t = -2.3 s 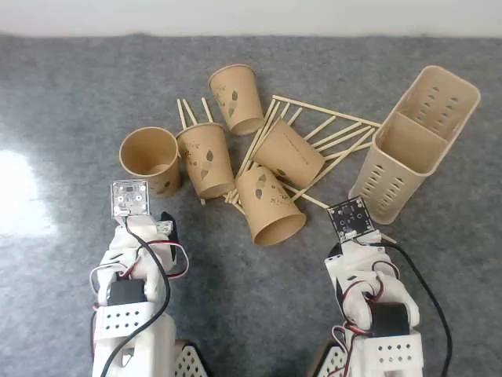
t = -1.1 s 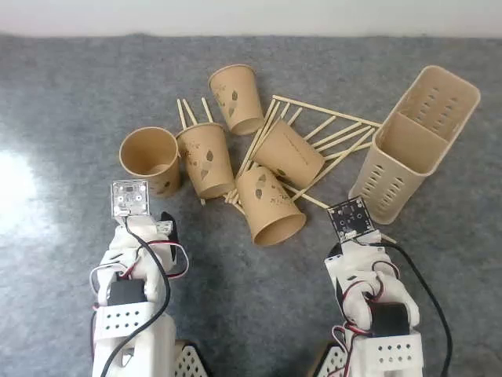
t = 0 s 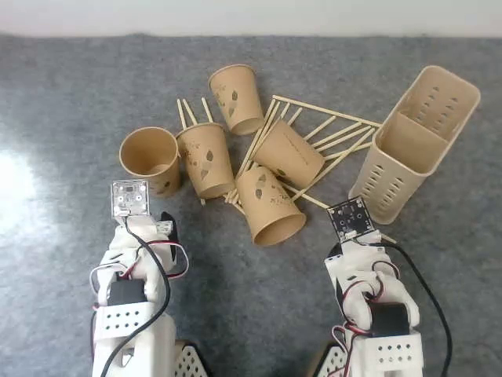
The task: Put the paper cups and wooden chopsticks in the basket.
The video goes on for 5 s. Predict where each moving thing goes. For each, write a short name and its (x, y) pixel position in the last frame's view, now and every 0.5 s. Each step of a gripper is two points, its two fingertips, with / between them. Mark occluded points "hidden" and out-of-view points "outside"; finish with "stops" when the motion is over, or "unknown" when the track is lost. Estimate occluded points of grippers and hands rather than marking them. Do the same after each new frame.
left gripper: (135, 218)/(165, 213) (137, 216)/(167, 212) (139, 215)/(169, 212) (146, 208)/(177, 207) (152, 206)/(183, 206) (143, 211)/(174, 210) (123, 193)/(159, 191) (126, 195)/(162, 193) (135, 203)/(168, 202) (141, 208)/(173, 207) (147, 209)/(178, 210)
right gripper: (339, 243)/(367, 234) (339, 243)/(367, 234) (339, 243)/(367, 234) (339, 241)/(367, 232) (339, 241)/(367, 232) (341, 243)/(370, 234) (366, 227)/(408, 221) (382, 189)/(424, 183) (393, 145)/(433, 139) (391, 117)/(430, 114) (384, 120)/(421, 123)

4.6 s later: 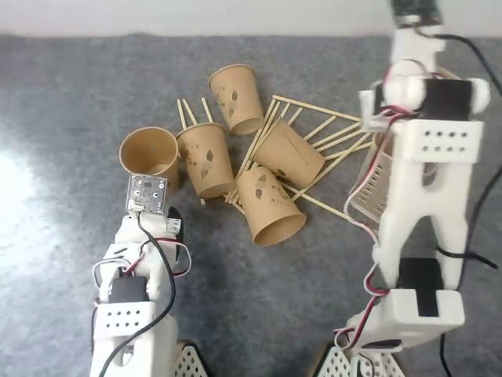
beige perforated basket: (414, 145) (414, 145) (413, 145) (419, 144) (429, 149) (434, 158) (435, 170) (436, 167) (435, 161) stops
left gripper: (141, 208)/(173, 207) (148, 210)/(179, 210) stops
right gripper: (387, 116)/(426, 115) (383, 121)/(420, 125) (381, 139)/(403, 143) (391, 145)/(402, 148) (423, 158)/(431, 157) (441, 176)/(448, 173) (449, 198)/(455, 192) (443, 198)/(453, 189) (430, 194)/(449, 174) (421, 195)/(443, 170) (382, 193)/(404, 168)

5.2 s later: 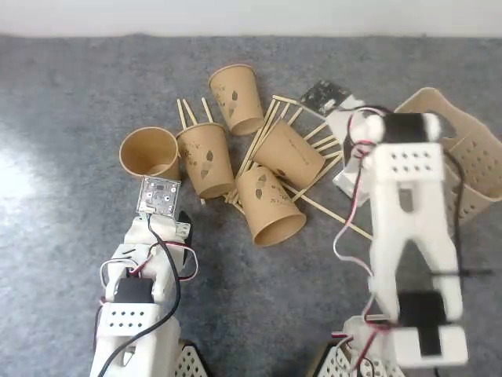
wooden chopstick: (336, 217) (336, 217) (336, 217) (336, 217) (336, 220) (345, 216) (354, 212) (363, 208) (351, 200) (364, 154) (391, 126)
right gripper: (358, 192)/(380, 167) (330, 218)/(347, 198) (326, 225)/(344, 204) (327, 223)/(343, 205) (331, 221)/(336, 216) (344, 220)/(349, 214) (357, 218)/(362, 213) (369, 217)/(375, 211) (360, 212)/(366, 207) (371, 171)/(377, 167) (392, 140)/(400, 139)

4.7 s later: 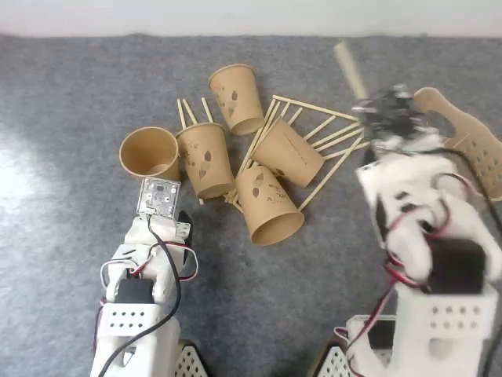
wooden chopstick: (376, 130) (401, 124) (426, 119) (455, 116) (499, 122) (498, 145) (482, 165) hidden hidden hidden hidden
right gripper: (380, 148)/(387, 145) (401, 135)/(409, 135) (422, 123)/(432, 125) (449, 112)/(458, 117) (500, 107)/(500, 114) (500, 129)/(500, 136) (491, 140)/(500, 157) (457, 115)/(483, 121) (427, 89)/(466, 87) (412, 71)/(453, 74) (405, 109)/(440, 113)

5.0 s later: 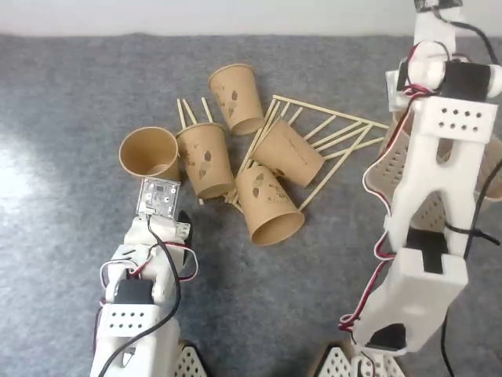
beige perforated basket: (436, 163) (436, 159) (425, 146) (415, 141) (408, 149) (403, 155) stops
left gripper: (151, 210)/(182, 210) (151, 210)/(182, 210) (151, 210)/(182, 210) (151, 210)/(182, 210) (151, 210)/(182, 210) (151, 210)/(182, 210) (151, 210)/(182, 210) (141, 197)/(176, 197) (115, 173)/(152, 181) (122, 153)/(146, 176) (134, 154)/(153, 180)
right gripper: (405, 109)/(440, 113) (398, 123)/(418, 124) (388, 122)/(401, 122) (380, 126)/(389, 126) (376, 138)/(384, 138) (370, 148)/(379, 147) (366, 148)/(382, 146) (369, 140)/(398, 133) (405, 134)/(445, 124) (469, 178)/(494, 182) (480, 191)/(500, 199)

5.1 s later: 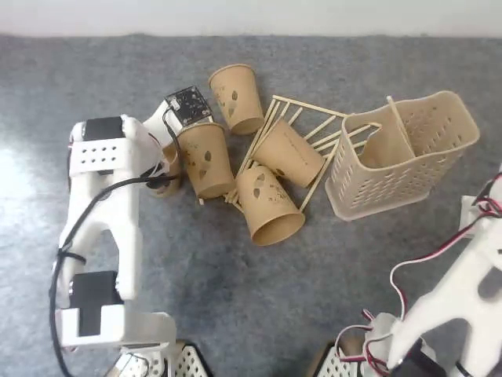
brown paper cup: (151, 161) (148, 159) (143, 153) (163, 136) (206, 123) (272, 118) (338, 113) (365, 110) (366, 109) (367, 113) (374, 123)
left gripper: (136, 155)/(155, 181) (139, 165)/(149, 180) (134, 167)/(139, 175) (150, 157)/(155, 164) (191, 148)/(196, 155) (258, 142)/(262, 149) (324, 136)/(328, 143) (352, 133)/(355, 140) (355, 132)/(358, 139) (357, 136)/(359, 143) (360, 132)/(370, 161)
right gripper: (480, 192)/(500, 200) (474, 196)/(500, 203) (471, 198)/(500, 206) (459, 214)/(490, 221) (445, 232)/(476, 238) (431, 247)/(462, 253) (417, 263)/(447, 268) (439, 240)/(460, 251) (484, 191)/(490, 212) (500, 166)/(500, 191) (500, 163)/(500, 187)

